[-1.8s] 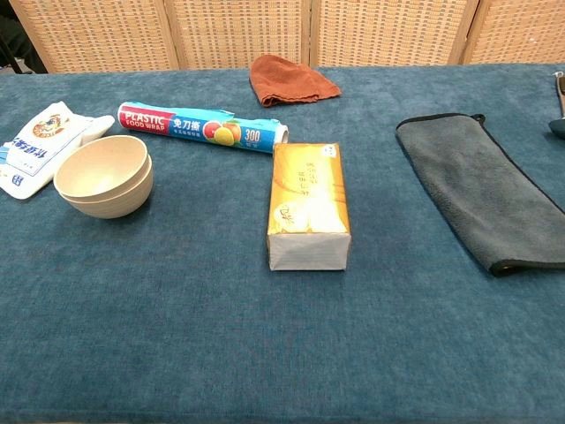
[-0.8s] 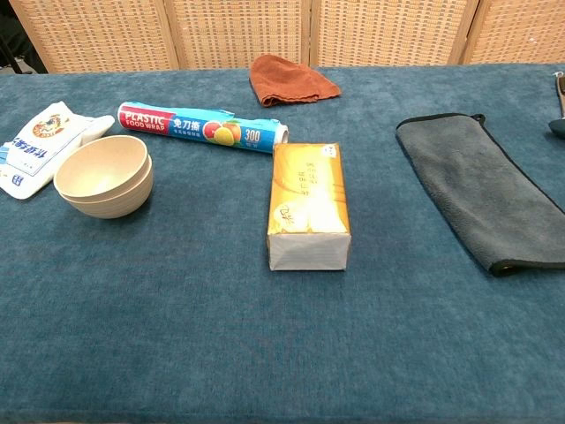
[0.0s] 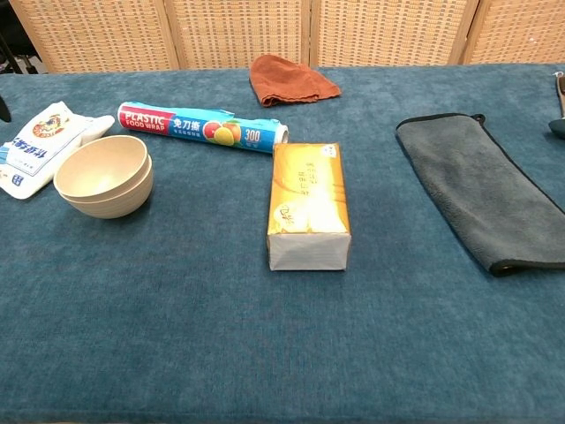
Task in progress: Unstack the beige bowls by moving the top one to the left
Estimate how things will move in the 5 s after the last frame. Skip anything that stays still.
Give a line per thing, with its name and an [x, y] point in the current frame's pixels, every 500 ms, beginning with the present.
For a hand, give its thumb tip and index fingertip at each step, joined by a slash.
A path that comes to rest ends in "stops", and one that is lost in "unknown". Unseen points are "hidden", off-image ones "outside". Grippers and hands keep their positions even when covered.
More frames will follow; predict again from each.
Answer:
robot hand: [0, 168]/[9, 121] [39, 185]/[60, 145] [63, 198]/[86, 161] [75, 204]/[96, 169] [80, 203]/[98, 173] [82, 205]/[95, 182] [84, 205]/[93, 187] [86, 204]/[94, 187] [86, 203]/[92, 188] [86, 201]/[88, 188] [86, 199]/[85, 188]

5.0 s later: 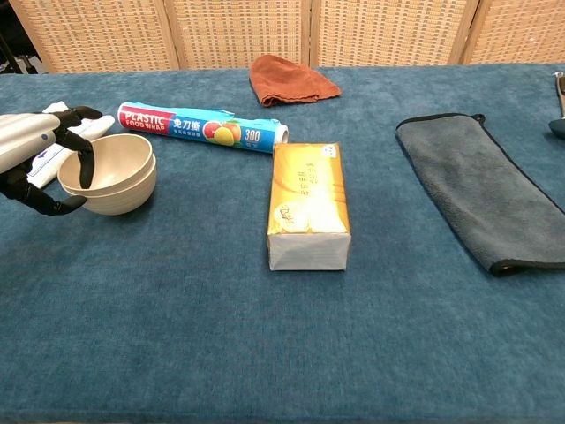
beige bowl: [105, 167] [101, 157] [103, 147] [107, 140] [110, 134] [105, 115] [55, 108] [10, 124] hidden hidden hidden
robot hand: [86, 199]/[85, 188] [83, 201]/[78, 192] [84, 190]/[79, 182] [87, 182]/[81, 174] [88, 176]/[82, 168] [82, 161]/[76, 153] outside outside outside outside outside

